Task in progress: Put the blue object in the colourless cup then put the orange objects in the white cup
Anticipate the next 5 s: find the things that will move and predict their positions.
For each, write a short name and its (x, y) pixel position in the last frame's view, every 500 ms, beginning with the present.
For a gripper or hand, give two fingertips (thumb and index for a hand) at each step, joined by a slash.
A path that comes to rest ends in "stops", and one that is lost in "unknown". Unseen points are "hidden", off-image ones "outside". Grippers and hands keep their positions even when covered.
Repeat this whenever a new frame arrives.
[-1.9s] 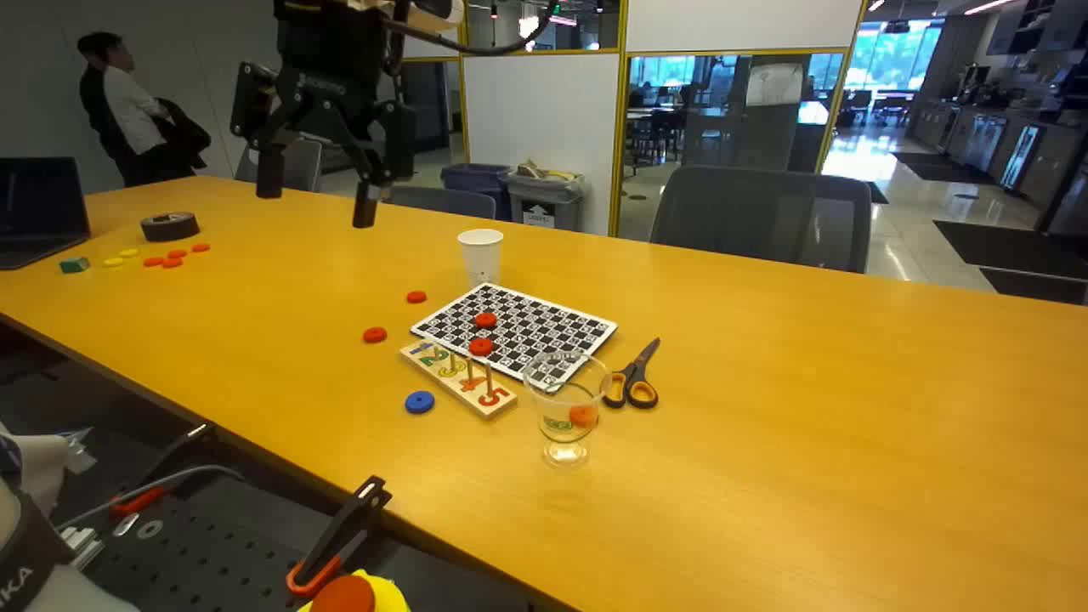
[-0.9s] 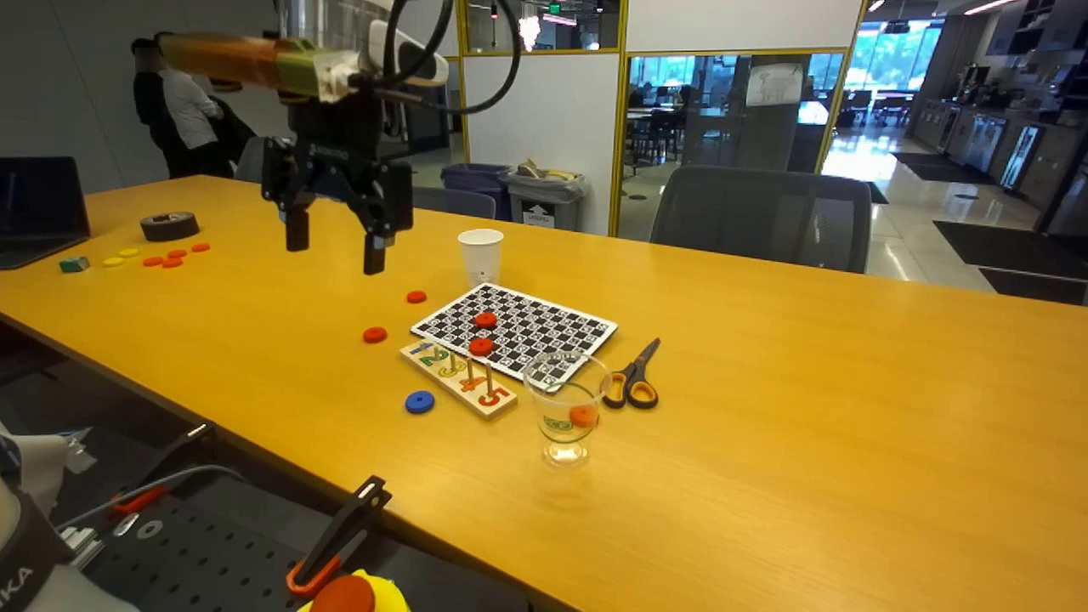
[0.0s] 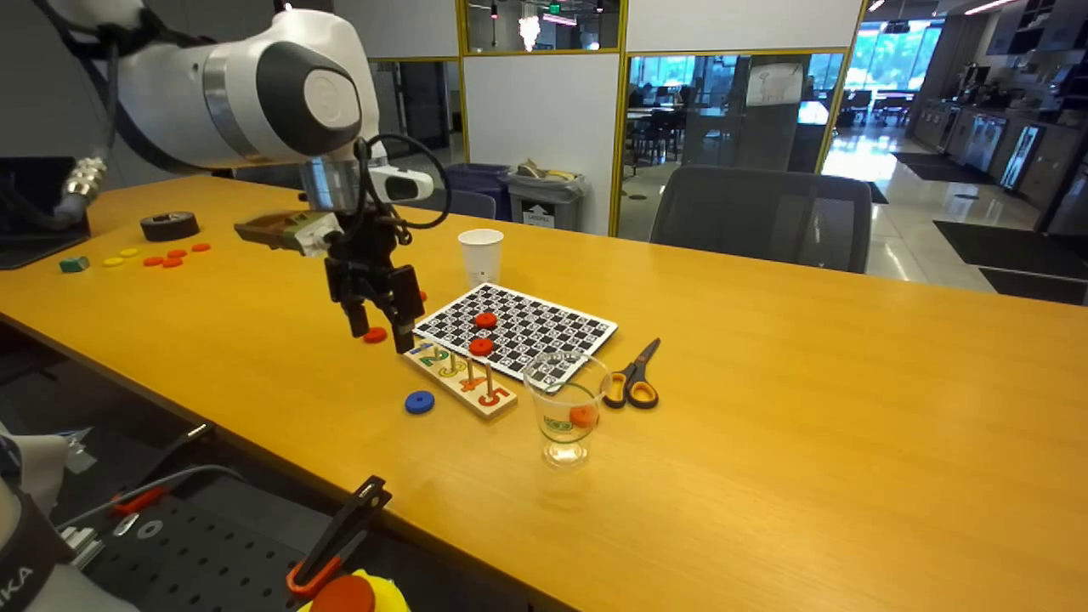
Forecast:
blue ring: (420, 401) (420, 401) (420, 401) (420, 401) (420, 401) (420, 401) (420, 400) (452, 367) (486, 338) (500, 332) (520, 351)
gripper: (406, 350)/(364, 336) (405, 388)/(371, 366) (427, 419)/(397, 388) (426, 424)/(396, 391) (431, 417)/(401, 387) (429, 414)/(404, 390) (421, 411)/(407, 397) (452, 371)/(437, 358) (514, 341)/(500, 329) (510, 338)/(499, 328) (523, 361)/(515, 350)

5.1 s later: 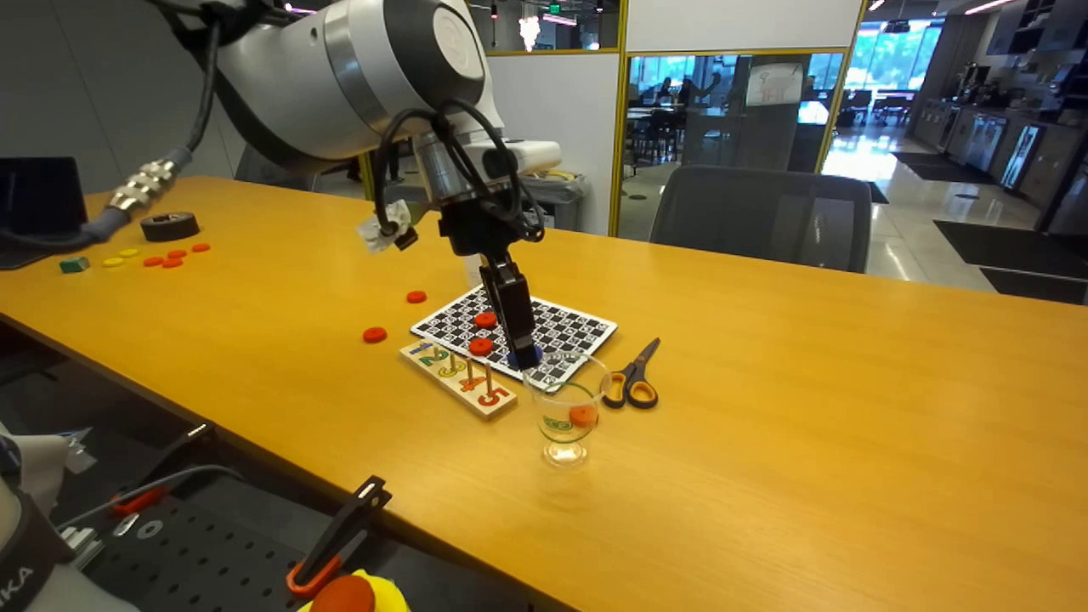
blue ring: (525, 357) (553, 362) (568, 377) (564, 406) (561, 435) (559, 447) stops
gripper: (531, 365)/(522, 354) (566, 368)/(557, 356) (578, 380)/(567, 363) (586, 353)/(560, 328) (605, 311)/(561, 292) (604, 320)/(546, 306) (618, 353)/(554, 340) (616, 384)/(553, 371) (618, 403)/(556, 389) (620, 412)/(557, 397) (622, 419)/(559, 403)

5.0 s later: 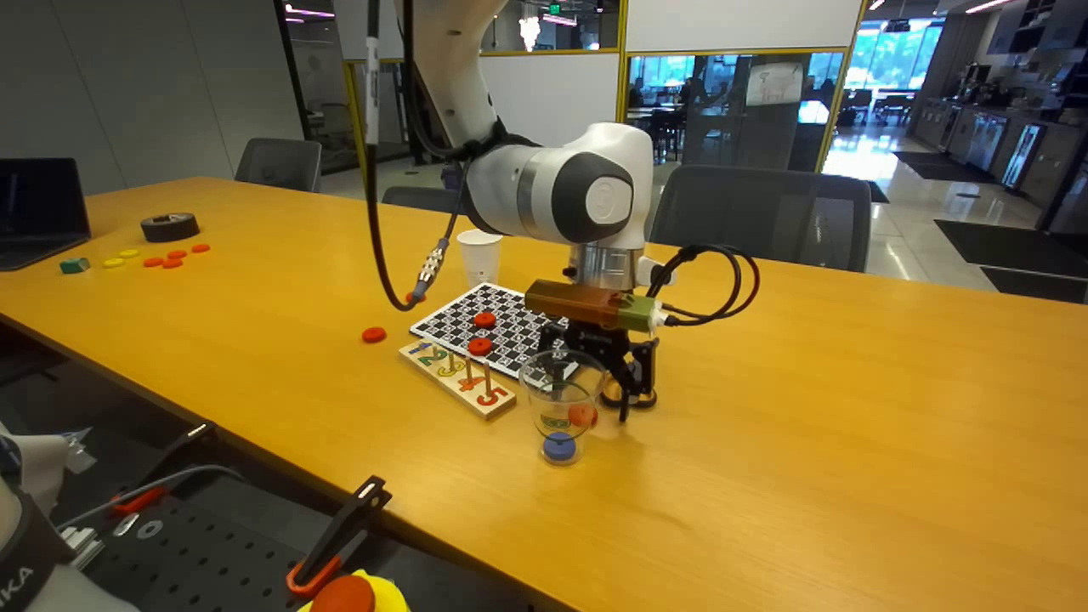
orange ring: (583, 415) (583, 414) (585, 404) (586, 378) (547, 317) (509, 259) (500, 246) (490, 232) hidden hidden hidden
gripper: (622, 419)/(559, 403) (613, 421)/(566, 409) (601, 417)/(573, 410) (607, 380)/(580, 374) (578, 299)/(553, 296) (523, 258)/(503, 256) (506, 239)/(487, 239) (503, 229)/(485, 229) (496, 230)/(478, 230) (504, 229)/(468, 228) (498, 222)/(457, 222)

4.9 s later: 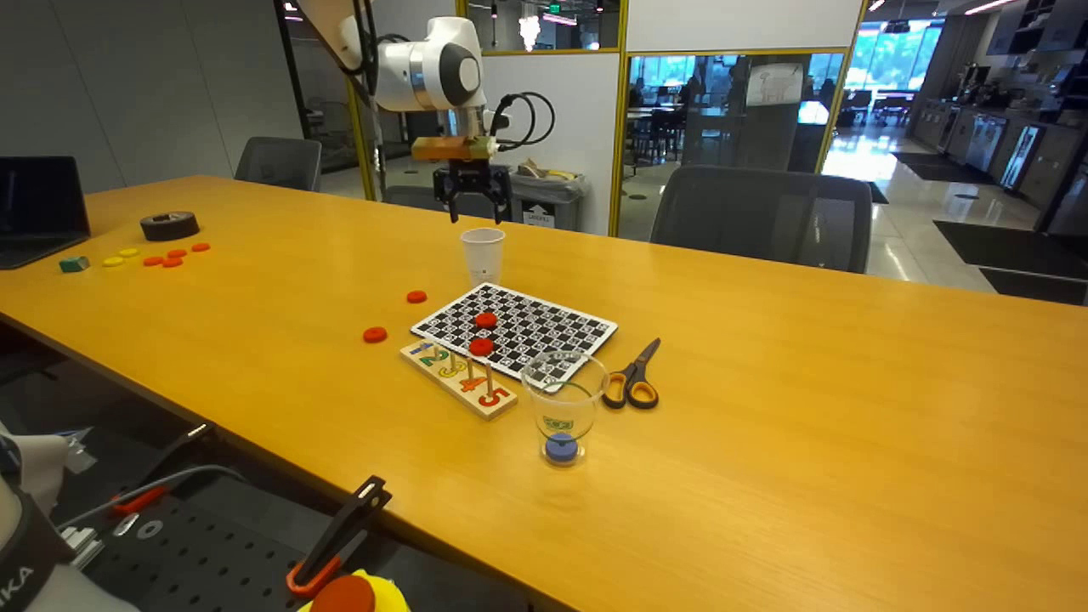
orange ring: (486, 320) (486, 320) (486, 320) (486, 320) (486, 320) (486, 320) (486, 317) (485, 301) (479, 250) (477, 220) (481, 226)
gripper: (499, 222)/(458, 222) (504, 229)/(462, 229) (515, 275)/(471, 272) (511, 321)/(467, 314) (507, 325)/(464, 317) (507, 324)/(464, 316) (499, 324)/(471, 319) (499, 303)/(480, 300) (493, 235)/(475, 233) (488, 222)/(470, 220) (495, 231)/(478, 229)

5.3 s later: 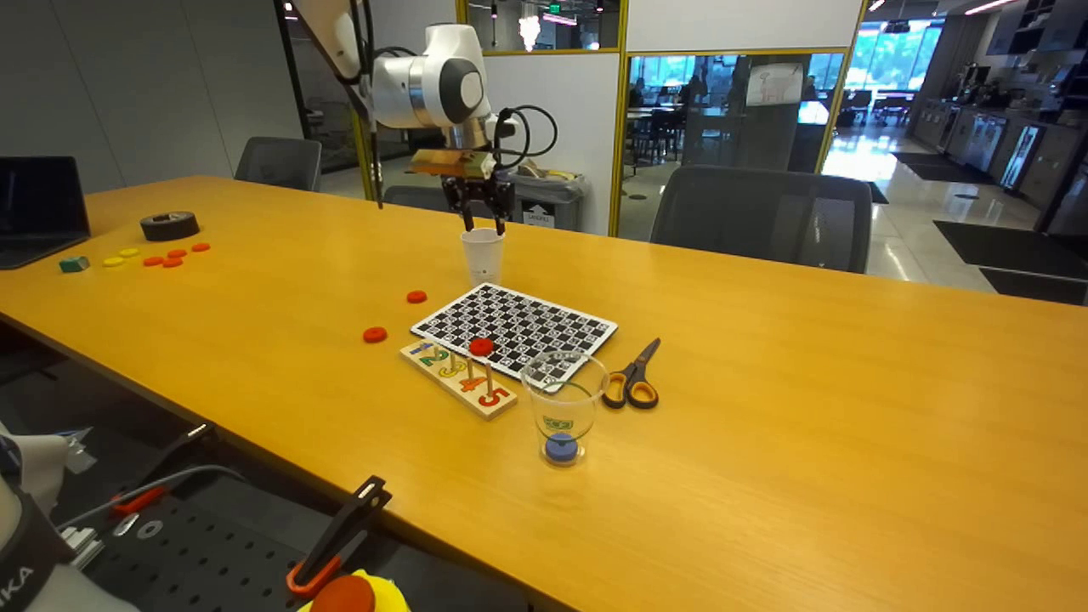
orange ring: (481, 345) (481, 345) (481, 345) (481, 345) (481, 345) (481, 345) (481, 345) (481, 344) (481, 328) (478, 253) (474, 223)
gripper: (501, 233)/(473, 230) (513, 236)/(473, 233) (515, 263)/(471, 258) (512, 313)/(466, 304) (499, 341)/(455, 328) (497, 352)/(455, 336) (503, 353)/(461, 336) (497, 354)/(475, 344) (497, 334)/(477, 328) (491, 251)/(473, 249) (487, 224)/(470, 222)

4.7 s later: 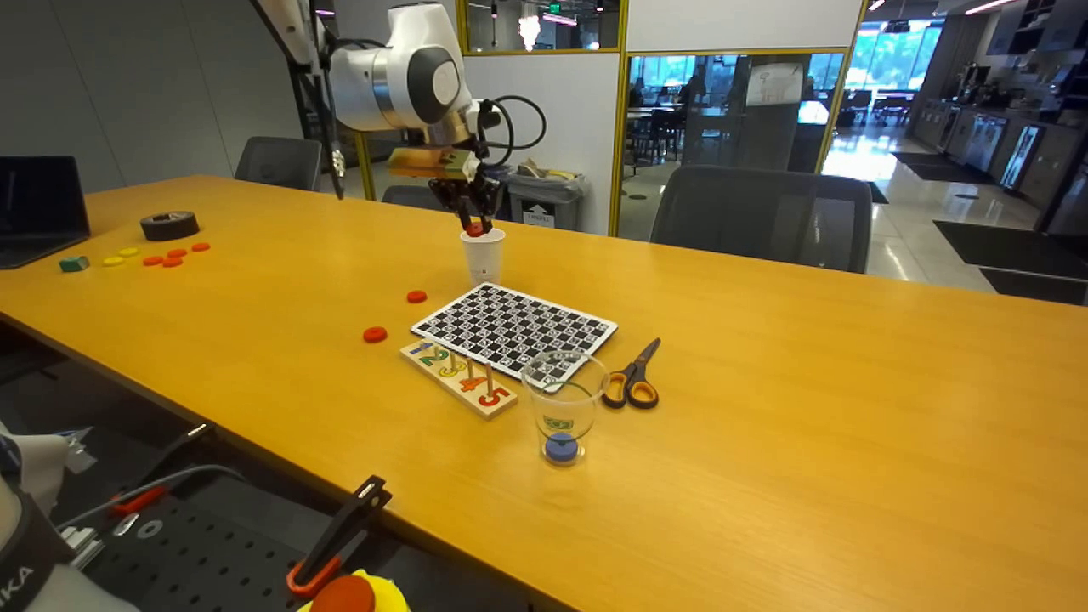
orange ring: (416, 296) (416, 296) (416, 296) (416, 296) (416, 296) (416, 296) (416, 296) (416, 296) (416, 296) (416, 292) (426, 245)
human hand: outside outside outside outside outside outside outside outside outside (920, 180)/(915, 192) (782, 165)/(779, 174)
gripper: (488, 230)/(470, 228) (491, 226)/(474, 225) (499, 230)/(473, 229) (494, 230)/(455, 227) (448, 260)/(406, 257) (429, 297)/(387, 294) (431, 302)/(389, 298) (434, 297)/(393, 294) (432, 299)/(401, 296) (428, 297)/(411, 296) (438, 248)/(420, 247)

